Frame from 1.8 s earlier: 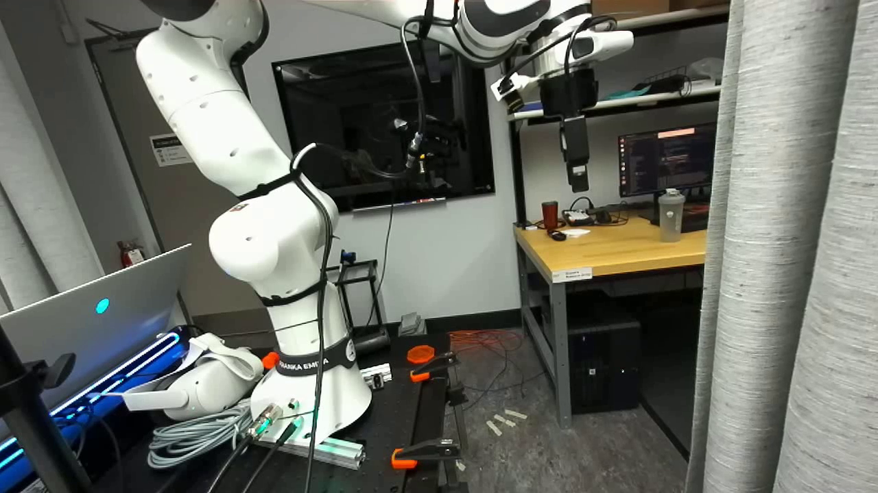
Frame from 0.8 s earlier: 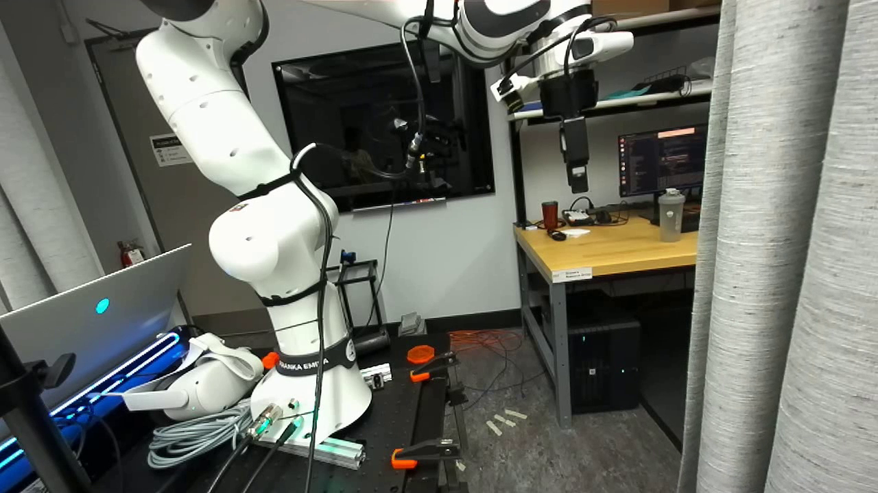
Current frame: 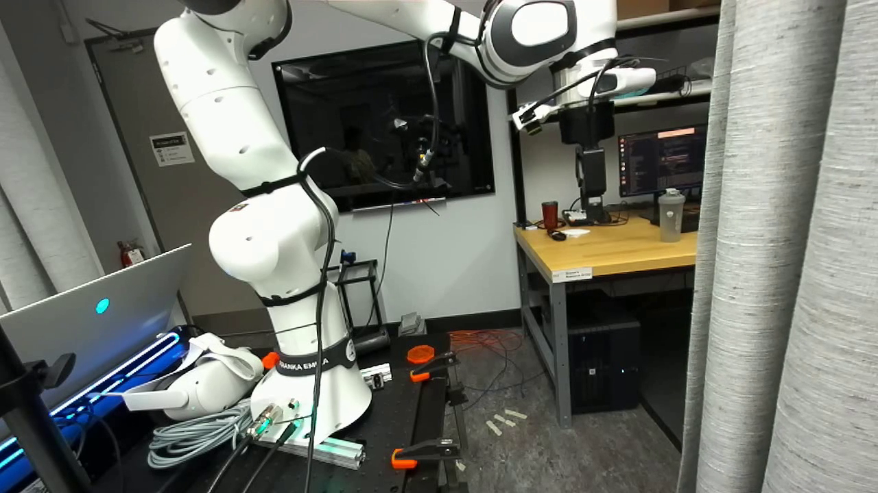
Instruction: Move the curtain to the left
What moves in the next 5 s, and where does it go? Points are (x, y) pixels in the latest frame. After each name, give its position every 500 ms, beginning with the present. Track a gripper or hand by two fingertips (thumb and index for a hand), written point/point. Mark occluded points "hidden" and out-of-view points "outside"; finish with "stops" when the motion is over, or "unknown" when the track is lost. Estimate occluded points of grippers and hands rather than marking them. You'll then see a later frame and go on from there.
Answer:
grey curtain: (789, 251) (790, 251) (800, 254) (817, 262) (822, 266) (823, 272) (819, 279) (821, 284) (833, 286) (837, 283) (834, 278)
gripper: (595, 219)/(588, 209) (615, 227)/(606, 214) (653, 227)/(637, 213) (710, 220)/(684, 204) (718, 220)/(691, 204) (720, 227)/(695, 209) (790, 211)/(751, 193) (863, 158)/(802, 151) outside/(843, 92) outside outside

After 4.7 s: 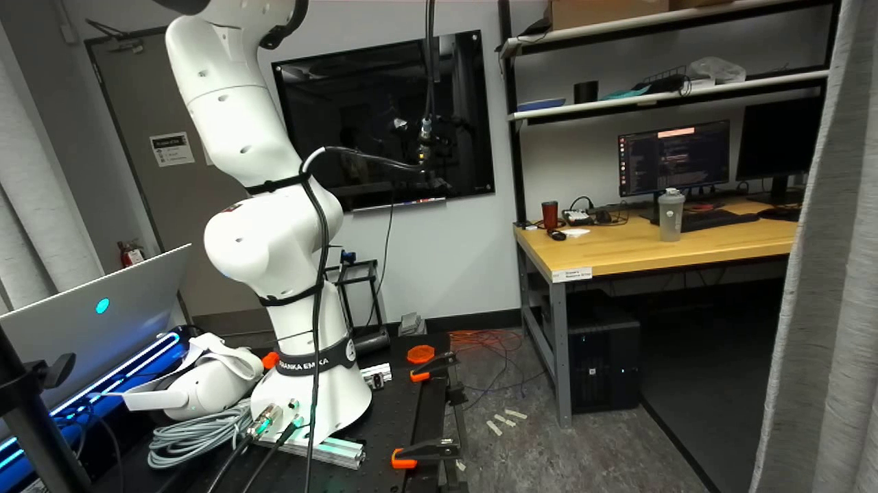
grey curtain: (837, 281) (833, 277) (837, 282) (840, 287) (826, 276) (786, 253) (741, 242) (702, 243) (682, 243) (674, 242) (668, 241)
human hand: outside outside outside outside outside outside (30, 119)/(59, 99) (65, 135)/(91, 116) (95, 149)/(118, 130) (102, 152)/(124, 133) (108, 155)/(130, 136)
gripper: outside outside outside outside outside outside outside (530, 31)/(529, 31) (484, 36)/(483, 36) (457, 32)/(456, 32) (458, 32)/(457, 33)

